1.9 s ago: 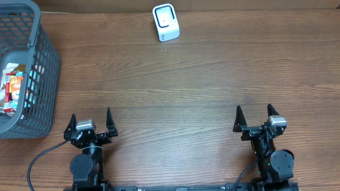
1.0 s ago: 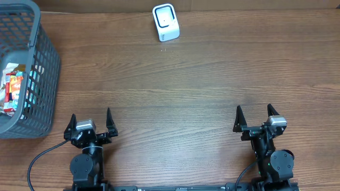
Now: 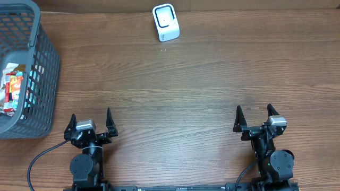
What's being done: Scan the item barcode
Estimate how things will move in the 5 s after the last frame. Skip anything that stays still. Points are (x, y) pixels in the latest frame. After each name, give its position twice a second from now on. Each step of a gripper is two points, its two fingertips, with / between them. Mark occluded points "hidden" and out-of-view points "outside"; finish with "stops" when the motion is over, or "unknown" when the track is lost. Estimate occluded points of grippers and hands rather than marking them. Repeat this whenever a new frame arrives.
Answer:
robot's left gripper: (78, 115)/(106, 110) (78, 115)/(106, 110) (78, 115)/(106, 110) (78, 115)/(106, 110) (78, 115)/(106, 110) (77, 114)/(106, 109) (51, 112)/(89, 106) outside/(48, 103) (39, 62)/(84, 64) (55, 36)/(92, 37) outside

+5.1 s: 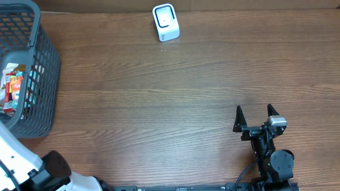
teal plastic packet: (24, 90) (24, 90) (24, 90) (24, 90) (24, 90) (24, 90) (24, 90) (8, 70) hidden (19, 24) (129, 24)
small orange tissue pack: (18, 86) (18, 86) (18, 86) (18, 86) hidden hidden hidden hidden hidden hidden (118, 17)
robot's left gripper: outside outside/(3, 69) (2, 95)/(27, 79) (15, 99)/(38, 84) (18, 101)/(41, 87) (27, 104)/(46, 93) (31, 100)/(41, 94) (7, 82)/(18, 75) outside (7, 25)/(24, 18) (125, 30)/(141, 30)

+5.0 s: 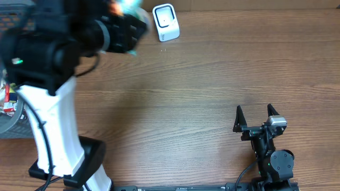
teal plastic packet: (129, 24) (180, 60) (197, 81) (207, 97) (208, 102) stops
small orange tissue pack: (118, 17) (177, 53) hidden hidden hidden (206, 103) stops
robot's left gripper: (125, 30)/(141, 30) (170, 71)/(185, 71) (190, 93)/(203, 89) (199, 106)/(211, 103) (200, 110)/(211, 107) (195, 105)/(221, 104) (191, 95)/(215, 97) (196, 99)/(210, 100) (196, 99)/(210, 100) stops

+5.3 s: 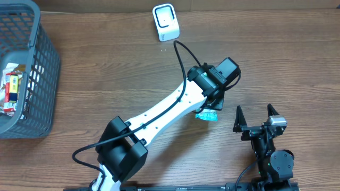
small orange tissue pack: (206, 103) (206, 103) (206, 103) (206, 103) (206, 103) (206, 103) (206, 103) (204, 103) (191, 99) hidden hidden
robot's left gripper: (199, 101)/(214, 103) (194, 101)/(212, 103) (205, 97)/(211, 97) (207, 98)/(208, 98) (197, 102)/(210, 103) (197, 104)/(211, 105) (201, 105)/(211, 106) (205, 105)/(205, 105) (182, 98)/(182, 98) (165, 107)/(166, 107) (155, 110)/(160, 110)

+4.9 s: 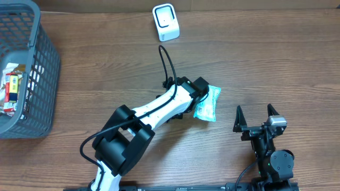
robot's left gripper: (156, 110)/(160, 111) (156, 109)/(161, 110) (159, 109)/(161, 110) (159, 110)/(161, 110) (161, 110)/(163, 110) (164, 103)/(170, 104) (152, 100)/(168, 100) (159, 102)/(164, 102) (157, 107)/(165, 107) (159, 110)/(165, 110) (161, 113)/(162, 113)

